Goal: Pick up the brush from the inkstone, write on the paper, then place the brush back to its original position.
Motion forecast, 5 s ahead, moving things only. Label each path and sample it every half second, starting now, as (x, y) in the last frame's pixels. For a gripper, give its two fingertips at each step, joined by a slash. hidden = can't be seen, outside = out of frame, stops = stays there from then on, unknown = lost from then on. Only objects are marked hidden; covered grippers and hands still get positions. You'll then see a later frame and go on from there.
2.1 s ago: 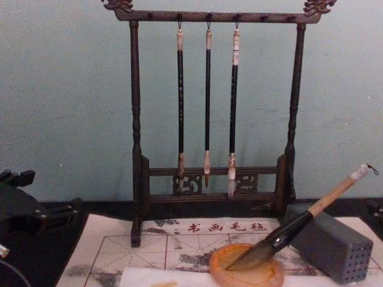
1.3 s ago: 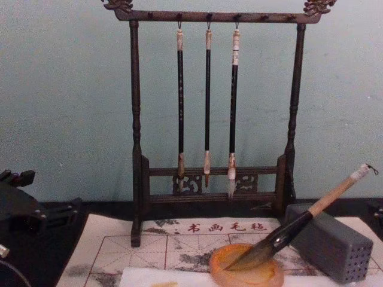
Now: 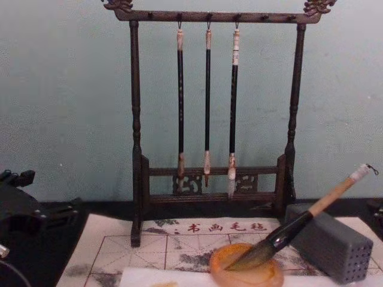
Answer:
robot's right gripper: (372, 204)/outside (372, 204)/outside (372, 204)/outside (369, 200)/outside (362, 191)/outside (348, 180)/(380, 209) (333, 173)/(362, 207) (323, 168)/(351, 201) (314, 168)/(341, 201) (314, 168)/(342, 201) (317, 173)/(338, 198)

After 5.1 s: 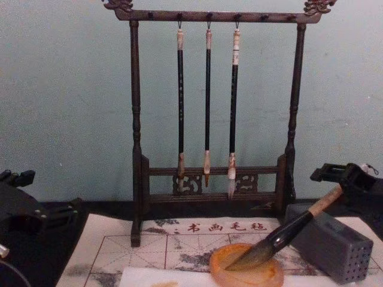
large calligraphy brush with wooden handle: (297, 222) (297, 221) (297, 219) (298, 209) (301, 197) (309, 185) (315, 184) (325, 179) (338, 175) (350, 195) (350, 209)
robot's right gripper: (318, 174)/(337, 196) (326, 182)/(332, 189) (326, 182)/(332, 189) (326, 174)/(332, 180) (325, 155)/(331, 160) (327, 137)/(334, 140) (329, 137)/(336, 138) (337, 132)/(345, 133) (351, 120)/(358, 120) (358, 139)/(365, 136) (356, 155)/(364, 150)

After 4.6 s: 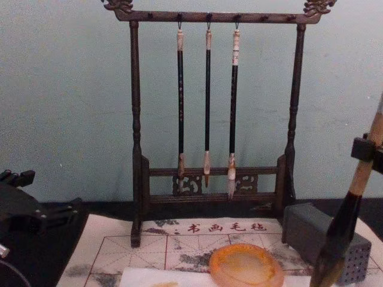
large calligraphy brush with wooden handle: (352, 200) (350, 211) (347, 221) (346, 223) (344, 227) (343, 235) (341, 236) (338, 218) (335, 191) (328, 170) (316, 170)
robot's right gripper: (358, 143)/(366, 140) (354, 157)/(362, 152) (348, 164)/(356, 158) (347, 166)/(355, 160) (344, 170)/(352, 165) (342, 178)/(350, 172) (338, 184)/(346, 178) (350, 149)/(358, 144) (355, 122)/(363, 122) (347, 118)/(354, 122) (341, 125)/(346, 131)

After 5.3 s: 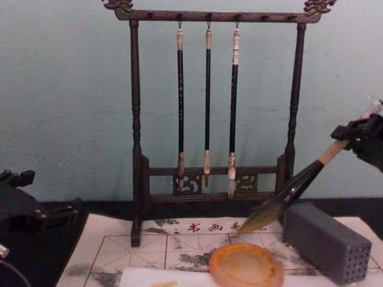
large calligraphy brush with wooden handle: (309, 173) (306, 189) (302, 204) (302, 212) (300, 217) (299, 220) stops
robot's right gripper: (340, 133)/(345, 140) (335, 157)/(339, 165) (333, 170)/(338, 178) (334, 177)/(338, 185) (331, 182)/(336, 190) (331, 185)/(336, 192) (331, 184)/(336, 192) (325, 177)/(338, 198) (321, 168)/(344, 206) (324, 170)/(348, 208) (346, 186)/(376, 215)

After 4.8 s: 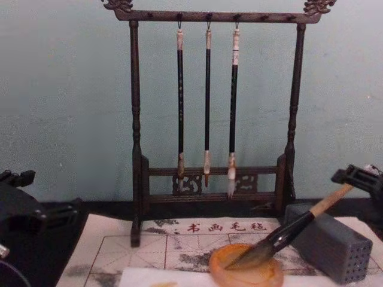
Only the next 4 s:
robot's right gripper: (339, 176)/(365, 212) (341, 207)/(378, 214) (330, 248)/(369, 224) (328, 251)/(368, 222) stops

